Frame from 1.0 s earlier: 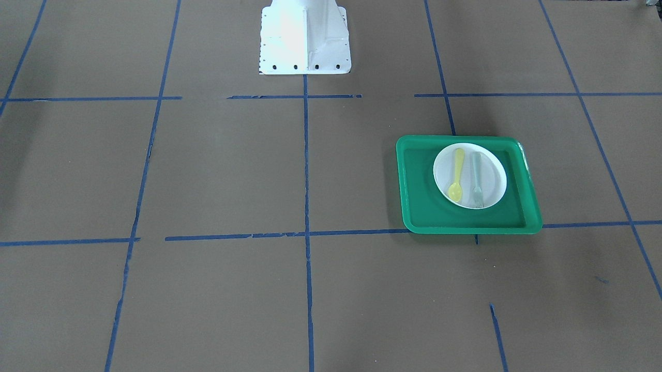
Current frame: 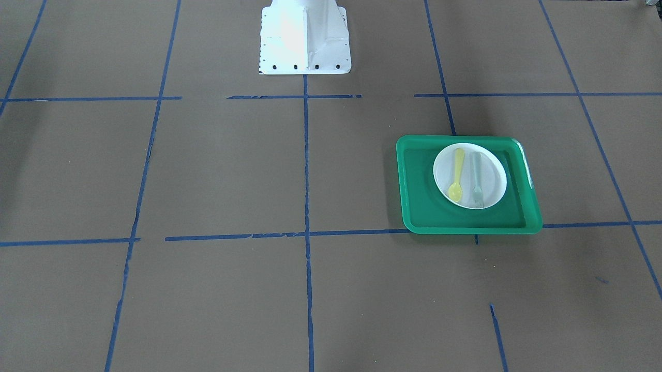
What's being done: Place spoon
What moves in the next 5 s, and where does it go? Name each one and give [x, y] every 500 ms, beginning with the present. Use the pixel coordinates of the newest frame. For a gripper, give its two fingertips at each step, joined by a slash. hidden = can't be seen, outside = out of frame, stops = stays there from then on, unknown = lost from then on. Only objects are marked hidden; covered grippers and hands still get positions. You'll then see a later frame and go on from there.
yellow plastic spoon: [456, 177] [456, 177] [456, 177] [456, 177] [456, 177] [456, 177] [456, 177] [456, 177] [457, 176] [450, 177] [434, 180]
robot's left gripper: outside outside [646, 144]/[611, 133] [540, 178]/[504, 169] [493, 186]/[462, 179] [472, 187]/[446, 182] [465, 185]/[442, 181] [459, 184]/[447, 182] [454, 182]/[449, 181] [452, 184]/[447, 183] [424, 192]/[419, 192]

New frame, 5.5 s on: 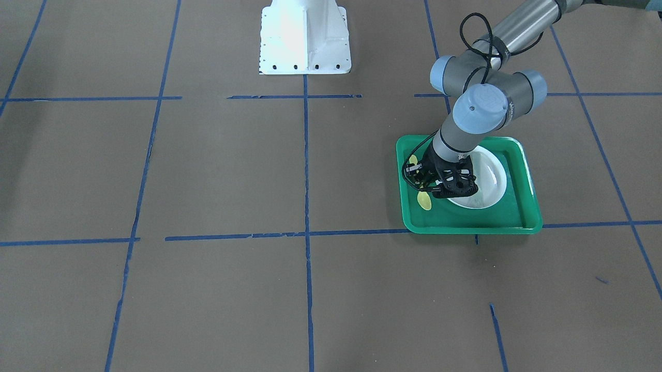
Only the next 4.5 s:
robot's left gripper: [418, 191]/[413, 191] [424, 192]/[410, 193] [470, 205]/[434, 209] [599, 204]/[558, 202] outside outside outside outside outside outside

